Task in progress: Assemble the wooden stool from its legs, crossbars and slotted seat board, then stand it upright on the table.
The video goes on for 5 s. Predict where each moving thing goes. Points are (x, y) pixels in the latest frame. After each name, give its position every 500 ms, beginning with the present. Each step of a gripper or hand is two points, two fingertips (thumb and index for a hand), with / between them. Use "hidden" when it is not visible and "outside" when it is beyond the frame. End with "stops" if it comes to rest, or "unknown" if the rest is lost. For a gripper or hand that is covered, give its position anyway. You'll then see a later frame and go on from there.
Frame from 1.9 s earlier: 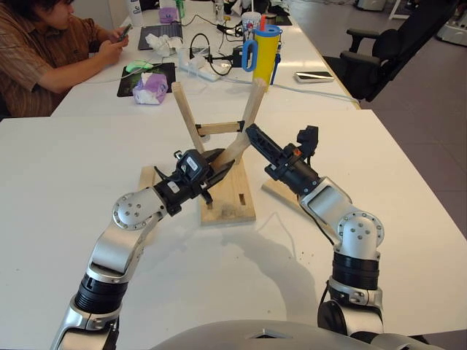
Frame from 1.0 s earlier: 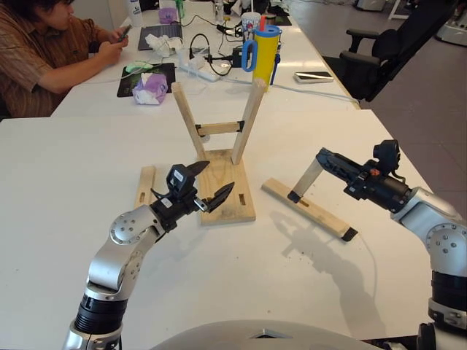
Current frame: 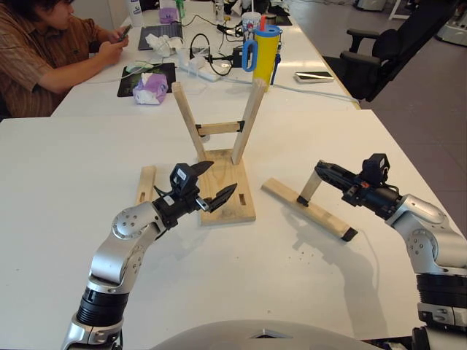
wooden stool leg: (309, 209) (309, 211) (309, 211) (309, 208) (312, 208) (311, 208) (311, 207) (312, 208) (310, 207) (308, 203) (304, 196)
left gripper: (214, 162)/(238, 184) (212, 163)/(236, 184) (211, 162)/(235, 184) (211, 159)/(235, 181) (211, 158)/(234, 179) (211, 158)/(234, 179) (209, 157)/(233, 177) (209, 155)/(234, 175) (207, 172)/(228, 195) (204, 193)/(220, 221) (204, 183)/(223, 209)
right gripper: (314, 168)/(320, 160) (316, 175)/(322, 168) (314, 178)/(321, 170) (314, 171)/(321, 165) (324, 171)/(332, 166) (319, 167)/(326, 163) (321, 95)/(340, 91) (320, 110)/(339, 107) (327, 152)/(346, 149) (322, 204)/(340, 201) (304, 206)/(323, 202)

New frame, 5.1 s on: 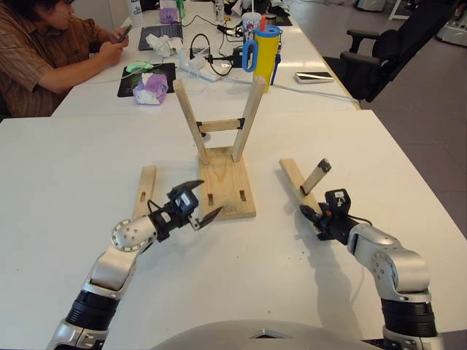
wooden crossbar with black ends: (315, 177) (331, 88) (314, 107) (298, 125) (247, 132) (217, 140) (216, 149) (222, 161) (229, 173) (223, 176) (215, 182)
wooden stool leg: (304, 195) (270, 98) (259, 125) (247, 153) (209, 157) (184, 156) (182, 160) (186, 166) (192, 172) (185, 173) (177, 175)
left gripper: (204, 181)/(223, 206) (212, 131)/(233, 144) (220, 132)/(234, 141) (229, 132)/(236, 138) (199, 133)/(205, 138) (178, 135)/(185, 143) (179, 140)/(185, 152) (186, 148)/(191, 163) (189, 159)/(196, 179) (163, 181)/(177, 195) (121, 221)/(148, 220)
right gripper: (300, 206)/(320, 203) (271, 129)/(286, 128) (265, 155)/(277, 148) (260, 180)/(268, 168) (250, 205)/(257, 188) (235, 219)/(240, 198) (230, 223)/(234, 201) (232, 223)/(235, 201) (231, 222)/(235, 200) (225, 222)/(230, 201) (215, 227)/(225, 206)

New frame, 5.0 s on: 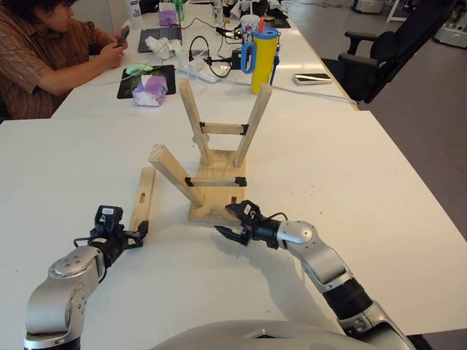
wooden stool leg: (142, 206) (125, 137) (108, 67) (173, 41) (294, 90) (308, 135) (307, 149) (300, 163) (292, 177) (281, 171) (270, 169)
left gripper: (121, 221)/(148, 220) (105, 156)/(135, 156) (90, 91)/(122, 91) (144, 72)/(174, 79) (248, 122)/(267, 139) (258, 158)/(273, 178) (244, 174)/(257, 195) (207, 193)/(219, 215) (170, 212)/(181, 235) (214, 206)/(227, 233) (213, 208)/(226, 233)
right gripper: (215, 227)/(225, 206) (239, 206)/(252, 190) (263, 185)/(279, 174) (286, 157)/(303, 152) (315, 121)/(313, 121) (339, 103)/(313, 104) (332, 115)/(314, 114) (315, 138)/(306, 132) (298, 160)/(298, 150) (283, 155)/(284, 143) (270, 153)/(271, 141)

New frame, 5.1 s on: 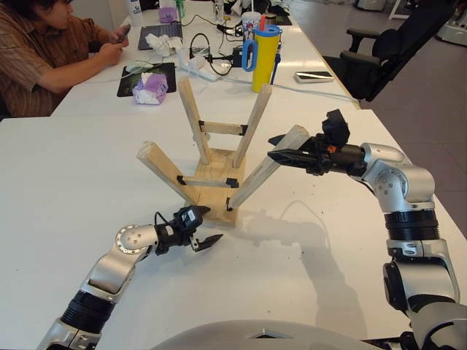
slotted wooden seat board: (216, 187) (215, 187) (215, 188) (207, 188) (205, 188) (205, 188) (205, 183) (206, 182) (213, 187) (222, 195) (231, 202)
wooden crossbar with black ends: (208, 182) (208, 182) (207, 182) (196, 180) (195, 179) (195, 178) (194, 175) (195, 174) (194, 174) (192, 174) (190, 174)
wooden stool leg: (168, 174) (167, 174) (167, 175) (157, 171) (156, 169) (157, 167) (156, 165) (158, 165) (170, 175) (184, 189) (198, 202)
wooden stool leg: (267, 168) (257, 175) (246, 179) (228, 180) (229, 179) (228, 177) (229, 174) (232, 172) (249, 171) (271, 169) (292, 168)
H-shaped wooden leg frame: (223, 125) (222, 126) (220, 127) (214, 128) (215, 129) (214, 128) (214, 122) (213, 120) (213, 127) (213, 136) (213, 144)
left gripper: (211, 209)/(223, 234) (211, 209)/(224, 234) (212, 209)/(225, 233) (207, 206)/(222, 228) (177, 99)/(212, 136) (185, 127)/(204, 155) (167, 163)/(195, 187) (171, 188)/(196, 208) (168, 191)/(192, 208) (161, 190)/(186, 204) (154, 188)/(180, 201)
right gripper: (267, 153)/(268, 141) (250, 168)/(253, 151) (232, 180)/(236, 159) (212, 179)/(221, 159) (211, 175)/(222, 158) (213, 174)/(220, 158) (211, 161)/(220, 142) (255, 31)/(275, 28) (248, 54)/(263, 50) (225, 121)/(231, 113) (201, 189)/(199, 175)
hand on the left: (119, 43)/(128, 42) (118, 45)/(127, 44) (117, 47)/(125, 47) (117, 54)/(126, 54) (122, 55)/(130, 55) (121, 55)/(129, 56) (121, 45)/(129, 45) stops
hand on the right: (123, 32)/(129, 35) (123, 34)/(128, 37) (121, 37)/(127, 41) (122, 45)/(128, 47) (125, 47)/(131, 50) (125, 47)/(131, 50) (125, 37)/(131, 39) (124, 34)/(129, 36) stops

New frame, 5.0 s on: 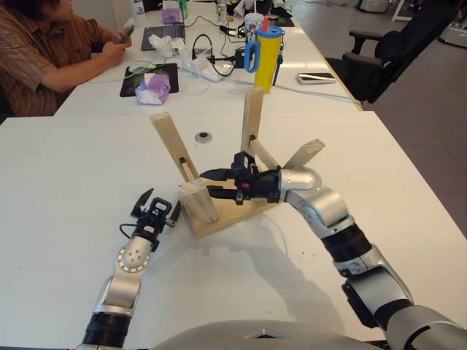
slotted wooden seat board: (231, 202) (234, 197) (233, 196) (238, 189) (243, 181) (247, 174) (249, 171) (251, 168) (237, 116) (142, 74) (141, 77)
wooden crossbar with black ends: (190, 174) (194, 168) (193, 168) (194, 162) (195, 156) (196, 151) (196, 153) (196, 154) (189, 133) (136, 128) (134, 131)
wooden stool leg: (198, 202) (204, 196) (203, 196) (201, 182) (200, 169) (198, 158) (197, 162) (196, 166) (199, 152) (158, 139) (158, 142)
wooden stool leg: (292, 168) (294, 168) (293, 168) (281, 161) (269, 155) (258, 149) (253, 148) (249, 146) (241, 126) (193, 104) (193, 106)
H-shaped wooden leg frame: (213, 144) (219, 141) (217, 141) (223, 134) (229, 128) (233, 123) (229, 122) (224, 121) (205, 97) (139, 106) (138, 108)
left gripper: (154, 188)/(180, 201) (147, 201)/(174, 212) (164, 208)/(189, 223) (163, 194)/(191, 206) (163, 180)/(193, 189) (165, 170)/(196, 176) (183, 175)/(206, 183) (200, 180)/(216, 189) (196, 131)/(209, 131) (107, 93)/(112, 87) (98, 95)/(104, 92)
right gripper: (201, 189)/(199, 175) (233, 190)/(243, 188) (294, 189)/(303, 187) (295, 174)/(304, 173) (297, 160)/(306, 158) (300, 146)/(309, 145) (310, 138)/(320, 137) (321, 129)/(331, 130) (327, 137)/(336, 138) (312, 162)/(314, 155) (307, 158)/(309, 151)

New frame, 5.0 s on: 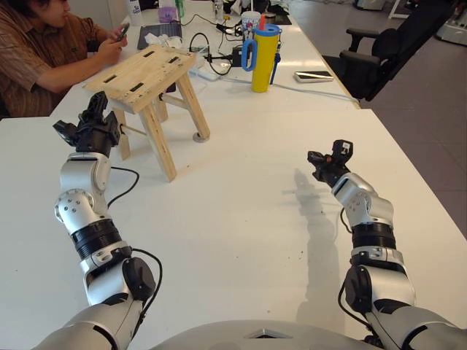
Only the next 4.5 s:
slotted wooden seat board: (141, 77) (139, 76) (122, 68) (105, 64) stops
wooden crossbar with black ends: (134, 131) (133, 130) (114, 114) (97, 104) stops
wooden stool leg: (158, 142) (154, 139) (117, 125) (88, 118) stops
wooden stool leg: (193, 106) (192, 106) (169, 111) (150, 115) stops
H-shaped wooden leg frame: (138, 108) (136, 108) (137, 98) (133, 91) stops
left gripper: (98, 95)/(104, 92) (171, 132)/(184, 135) (89, 108)/(108, 112) (72, 83)/(101, 88) (137, 87)/(166, 93) (155, 90)/(180, 97) (156, 99)/(182, 103) (156, 105)/(182, 106) (157, 106)/(183, 107) (159, 108)/(185, 109)
right gripper: (307, 158)/(309, 151) (301, 161)/(301, 154) (285, 167)/(283, 158) (283, 141)/(287, 137) (280, 117)/(287, 117) (278, 111)/(285, 112) (278, 112)/(284, 113) (276, 112)/(282, 113) (277, 112)/(282, 112) (284, 108)/(290, 109)
hand on the right: (122, 30)/(127, 35) (120, 30)/(125, 35) (124, 30)/(130, 35) (123, 30)/(128, 35) (124, 34)/(131, 33) (125, 40)/(132, 39) (127, 43)/(133, 43) stops

